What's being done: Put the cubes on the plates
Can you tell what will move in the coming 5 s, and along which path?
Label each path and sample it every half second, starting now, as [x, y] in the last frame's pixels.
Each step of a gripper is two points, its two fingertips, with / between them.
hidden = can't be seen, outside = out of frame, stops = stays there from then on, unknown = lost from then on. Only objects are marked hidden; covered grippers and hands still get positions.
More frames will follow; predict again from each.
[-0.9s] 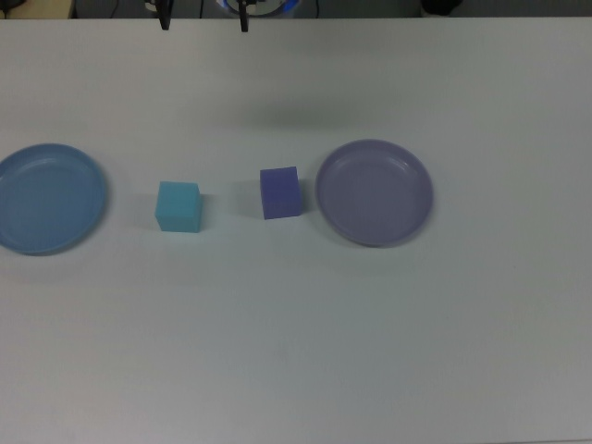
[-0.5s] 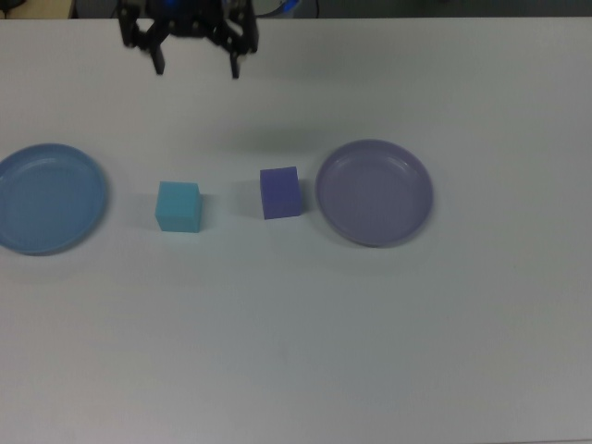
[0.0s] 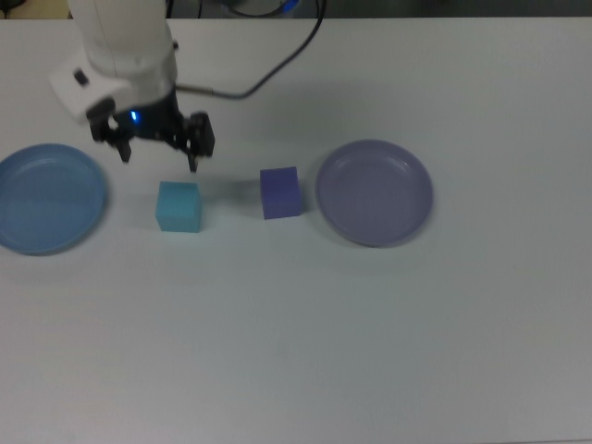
light blue cube: [179, 206] [178, 205] [171, 205] [119, 203] [58, 196] [42, 195] stops
purple cube: [280, 192] [280, 192] [280, 192] [280, 192] [280, 192] [280, 192] [280, 192] [280, 192] [281, 192] [281, 193] [308, 173]
gripper: [130, 158]/[192, 166] [138, 198]/[193, 205] [141, 200]/[195, 205] [111, 201]/[147, 207] [24, 183]/[60, 191] [18, 188]/[72, 198] [88, 190]/[147, 196] [218, 189]/[273, 190] [263, 179]/[315, 176] [263, 181]/[297, 179] [277, 163]/[309, 161]

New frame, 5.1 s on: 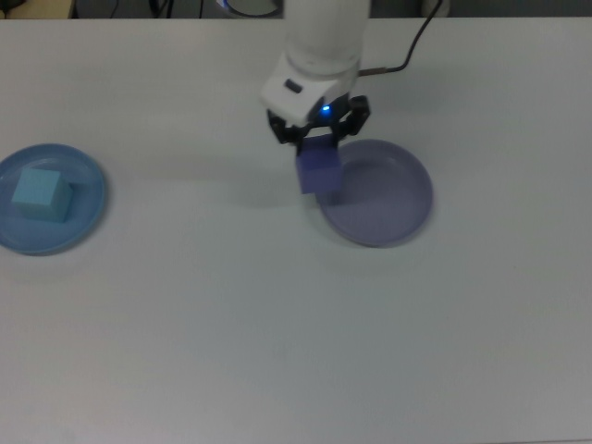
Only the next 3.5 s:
purple cube: [319, 165] [358, 173] [362, 184] stops
gripper: [301, 151]/[333, 147] [344, 162]/[374, 159] [340, 162]/[392, 156] [246, 97]/[310, 101] [181, 42]/[250, 51] [170, 37]/[240, 47] [178, 46]/[246, 55] [174, 66]/[240, 75]

